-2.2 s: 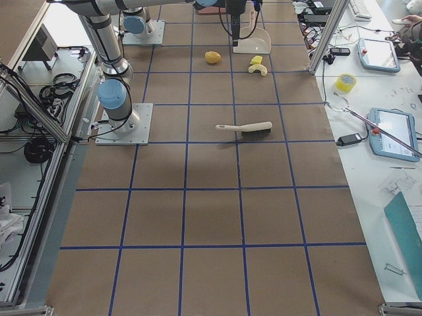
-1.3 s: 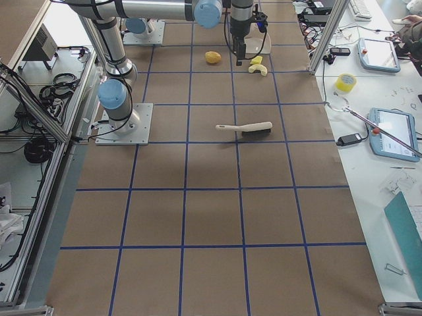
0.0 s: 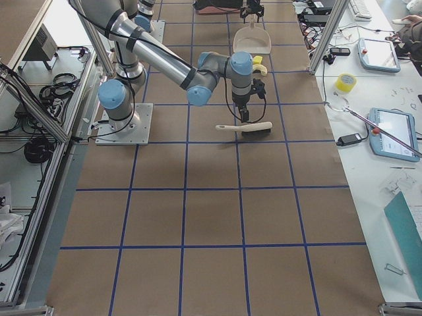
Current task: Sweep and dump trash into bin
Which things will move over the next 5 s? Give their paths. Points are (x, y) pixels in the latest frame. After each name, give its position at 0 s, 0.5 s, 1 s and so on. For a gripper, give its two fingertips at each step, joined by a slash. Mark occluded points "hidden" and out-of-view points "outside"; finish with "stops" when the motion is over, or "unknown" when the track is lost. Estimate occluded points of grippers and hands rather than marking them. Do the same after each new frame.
white hand brush with black bristles: (249, 129) (249, 129) (249, 129) (249, 129) (249, 127) (251, 123) (254, 111) (257, 100) (259, 89) (261, 77) (257, 68)
robot's right gripper: (238, 107)/(243, 122) (236, 118)/(242, 132) (229, 122)/(233, 134) (227, 124)/(230, 134) (227, 127)/(229, 133) (230, 125)/(231, 129) (235, 104)/(236, 108) (234, 81)/(234, 84) (241, 71)/(241, 75) (243, 70)/(243, 74) (241, 64)/(240, 67)

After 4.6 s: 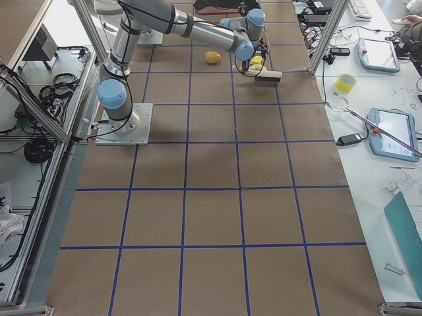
white hand brush with black bristles: (261, 75) (256, 66) (253, 57) (249, 48) (244, 46) (239, 47) (228, 53) (220, 56) (213, 59) (212, 59) (215, 56)
beige dustpan: (251, 39) (251, 39) (250, 39) (250, 38) (245, 37) (239, 36) (228, 36) (222, 38) (215, 39) stops
yellow sponge piece: (256, 60) (253, 57) (251, 49) (249, 41) (243, 37) (237, 36) (227, 36) (221, 38) (215, 39) stops
pale curved peel piece: (258, 68) (254, 63) (249, 55) (244, 46) (237, 42) (230, 40) (219, 40) (212, 42) (206, 44) stops
robot's left gripper: (251, 22)/(246, 23) (251, 22)/(246, 23) (251, 23)/(246, 23) (251, 23)/(246, 23) (251, 22)/(246, 23) (245, 19)/(241, 19) (230, 18)/(225, 18) (219, 23)/(214, 23) stops
robot's right gripper: (243, 69)/(243, 72) (240, 63)/(240, 66) (236, 54)/(235, 57) (232, 43)/(231, 46) (230, 33)/(229, 36) (228, 35)/(227, 38) (206, 47)/(205, 50) (194, 54)/(193, 56) (194, 54)/(193, 57) (194, 53)/(193, 56) (195, 44)/(194, 47)

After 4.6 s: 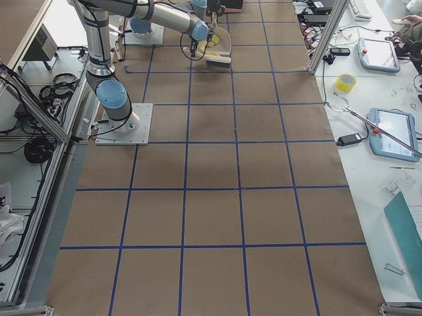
white hand brush with black bristles: (212, 59) (215, 55) (219, 51) (223, 48) (236, 65) (251, 83) (257, 103) (259, 123) (259, 133) (257, 133) (255, 134)
beige dustpan: (214, 39) (215, 39) (216, 39) (217, 39) (226, 25) (236, 9) hidden hidden hidden hidden hidden
orange potato-like lump: (212, 55) (217, 50) (221, 45) (226, 40) (235, 25) (244, 9) hidden hidden hidden hidden hidden
yellow sponge piece: (214, 39) (216, 39) (217, 39) (218, 38) (226, 24) (234, 9) hidden hidden hidden hidden hidden
pale curved peel piece: (205, 44) (207, 44) (208, 43) (210, 43) (219, 28) (228, 13) hidden hidden hidden hidden hidden
robot's left gripper: (217, 23)/(212, 23) (217, 23)/(213, 23) (219, 23)/(214, 23) (220, 22)/(215, 23) (227, 17)/(222, 18) outside outside outside outside outside outside
robot's right gripper: (194, 52)/(193, 55) (196, 41)/(195, 44) (197, 37)/(195, 40) (204, 42)/(203, 45) (215, 48)/(214, 51) (233, 80)/(232, 84) (242, 113)/(242, 118) (243, 126)/(243, 130) (236, 131)/(236, 136) stops

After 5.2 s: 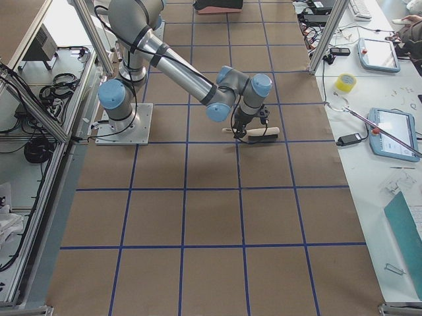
beige dustpan: hidden hidden hidden (270, 1) (265, 13) (260, 26) (254, 37) (253, 38) stops
robot's left gripper: outside outside outside outside outside (257, 14)/(252, 15) (254, 20)/(249, 21) (253, 22)/(248, 22) (252, 23)/(248, 23) (255, 21)/(245, 22) (254, 9)/(242, 12)
robot's right gripper: (235, 129)/(236, 138) (235, 127)/(236, 139) (234, 125)/(235, 139) (237, 123)/(238, 138) (246, 107)/(248, 123) (244, 72)/(247, 85) (230, 49)/(233, 62) (226, 47)/(230, 59) (230, 44)/(233, 56) stops

